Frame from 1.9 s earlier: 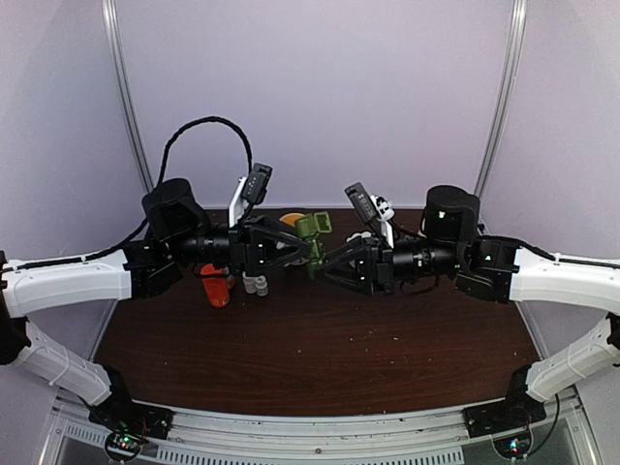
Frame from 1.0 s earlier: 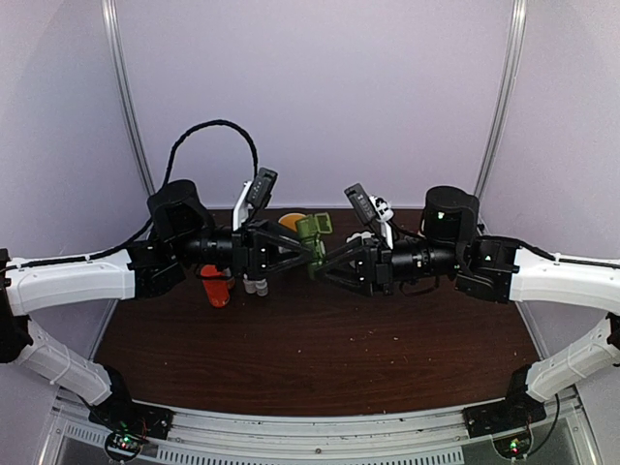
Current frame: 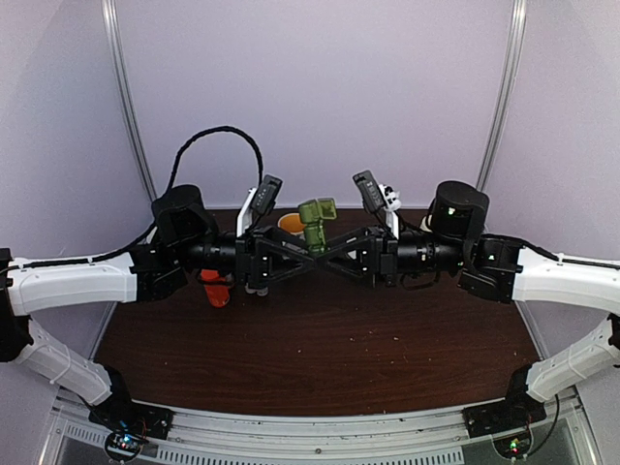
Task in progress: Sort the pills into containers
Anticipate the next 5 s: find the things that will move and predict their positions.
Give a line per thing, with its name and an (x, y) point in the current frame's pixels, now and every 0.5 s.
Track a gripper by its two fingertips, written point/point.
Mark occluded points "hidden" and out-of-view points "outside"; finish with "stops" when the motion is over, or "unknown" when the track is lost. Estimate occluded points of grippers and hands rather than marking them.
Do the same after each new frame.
green pill organizer: (315, 232) (311, 238) (310, 239) (308, 245) (313, 277) (322, 304) (322, 308) (323, 307) (323, 291) (296, 204) (293, 162)
robot's left gripper: (318, 252)/(313, 264) (317, 257)/(314, 267) (317, 257)/(316, 265) (305, 243)/(304, 255) (289, 240)/(285, 254) (300, 274)/(293, 297) (308, 299)/(307, 322) (307, 303)/(307, 318) (306, 289)/(309, 302) (282, 212)/(286, 219) (284, 171)/(281, 173)
robot's right gripper: (316, 262)/(316, 252) (315, 266)/(316, 257) (316, 264)/(318, 256) (315, 270)/(316, 261) (324, 301)/(325, 286) (335, 324)/(335, 307) (335, 325)/(334, 308) (336, 329)/(335, 310) (342, 318)/(345, 284) (358, 231)/(365, 218) (349, 161)/(348, 165)

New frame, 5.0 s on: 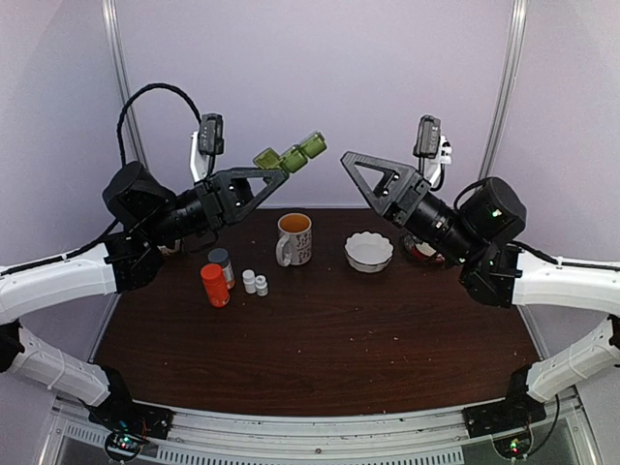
green pill organizer: (293, 159) (291, 161) (289, 162) (288, 162) (288, 162) (288, 163) (287, 162) (286, 163) (286, 164) (285, 166) (285, 181)
robot's left gripper: (285, 172)/(282, 174) (283, 170)/(278, 171) (285, 181)/(280, 182) (282, 176)/(277, 177) (282, 176)/(277, 177) (282, 177)/(277, 179) (281, 177)/(276, 178) (282, 177)/(276, 179) (281, 179)/(276, 181) (282, 182)/(277, 184) (282, 189)/(279, 192)
robot's right gripper: (346, 156)/(346, 160) (319, 144)/(321, 148) (312, 147)/(314, 150) (314, 143)/(314, 146) (309, 149)/(310, 151) (307, 151)/(308, 153) (305, 151)/(306, 152) (304, 151)/(305, 153) (306, 149)/(306, 150) (304, 151)/(306, 152) (305, 160)/(307, 160)

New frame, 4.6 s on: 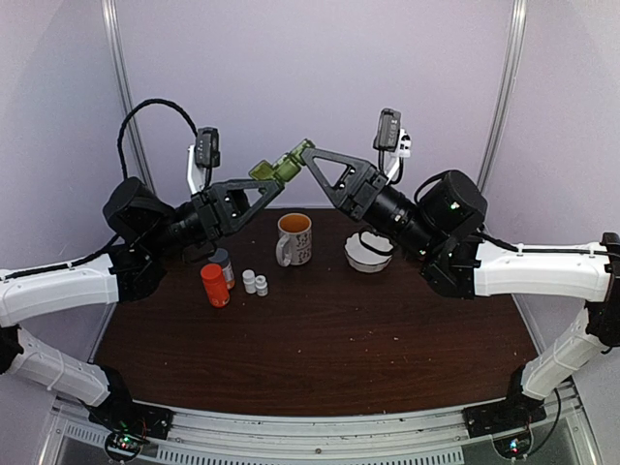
green pill organizer: (285, 167) (285, 186) (286, 205) (283, 244) (282, 260) (286, 258) (292, 255) (292, 256) (289, 258) (288, 261) (286, 266)
robot's left gripper: (281, 184)/(277, 186) (285, 192)/(280, 198) (268, 203)/(271, 217) (278, 214)/(281, 234) (282, 242)/(282, 256) (270, 227)/(279, 243) (280, 228)/(289, 239) (284, 234)/(287, 237) (276, 229)/(276, 229) (262, 225)/(277, 240) (280, 253)/(281, 276)
robot's right gripper: (304, 152)/(305, 153) (306, 168)/(307, 167) (303, 190)/(305, 187) (290, 237)/(293, 231) (287, 245)/(290, 237) (292, 246)/(301, 240) (293, 240)/(304, 234) (292, 240)/(303, 235) (288, 243)/(298, 238) (291, 245)/(301, 240) (290, 251)/(294, 244)

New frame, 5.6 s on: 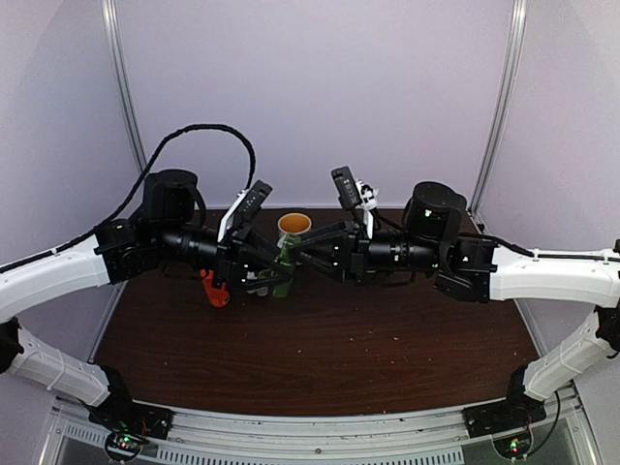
green pill organizer: (286, 265) (285, 258) (284, 253) (284, 249) (285, 252) (284, 255) (284, 258) (287, 259) stops
robot's left gripper: (292, 263)/(290, 276) (290, 258)/(289, 269) (289, 247)/(288, 258) (289, 246)/(289, 258) (289, 250)/(291, 262) (288, 252)/(290, 263) (288, 255)/(290, 267) (294, 256)/(294, 269) stops
robot's right gripper: (289, 253)/(292, 244) (290, 247)/(293, 237) (294, 248)/(301, 236) (293, 235)/(298, 227) (287, 236)/(292, 230) (286, 238)/(292, 232) (287, 243)/(294, 233) (293, 246)/(301, 233) (298, 249)/(307, 233) (308, 247)/(316, 236) (317, 246)/(332, 218)

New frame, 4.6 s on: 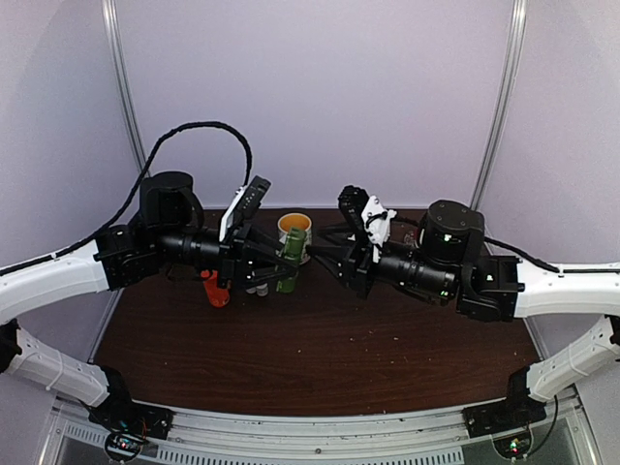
robot's right gripper: (307, 249)/(318, 232) (316, 246)/(330, 219) (298, 252)/(308, 229) (292, 250)/(298, 231) (290, 254)/(296, 234) (290, 254)/(296, 238) (290, 255)/(296, 237) (288, 252)/(294, 235) (288, 252)/(294, 235) (294, 236)/(294, 236) (285, 255)/(294, 227)

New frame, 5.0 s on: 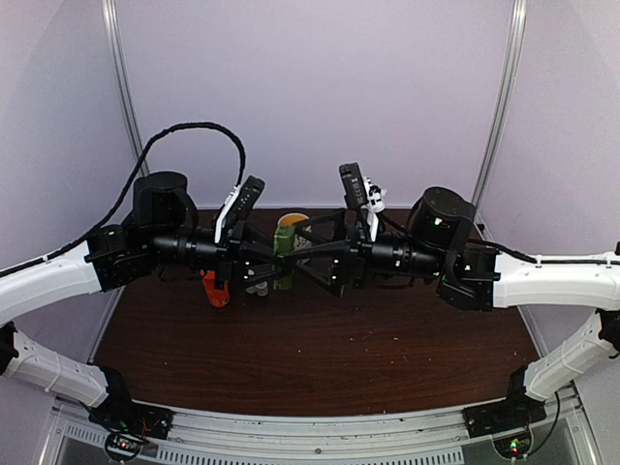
green pill organizer: (283, 257) (284, 258) (285, 259) (284, 262) (283, 263) (291, 272) (304, 296) (314, 320) stops
robot's left gripper: (290, 255)/(291, 267) (290, 259)/(292, 272) (291, 257)/(292, 270) (291, 258)/(292, 271) (291, 262)/(291, 275) (293, 263)/(300, 274) (297, 299)/(307, 309) (294, 305)/(314, 321) (299, 302)/(320, 320) (307, 304)/(326, 320) (308, 309)/(327, 324)
robot's right gripper: (285, 255)/(295, 227) (283, 252)/(291, 228) (283, 257)/(291, 235) (281, 252)/(286, 240) (282, 253)/(286, 242) (310, 269)/(327, 246) (336, 285)/(364, 272) (341, 304)/(367, 297) (347, 318)/(347, 318) (335, 323)/(335, 323) (330, 315)/(330, 315)

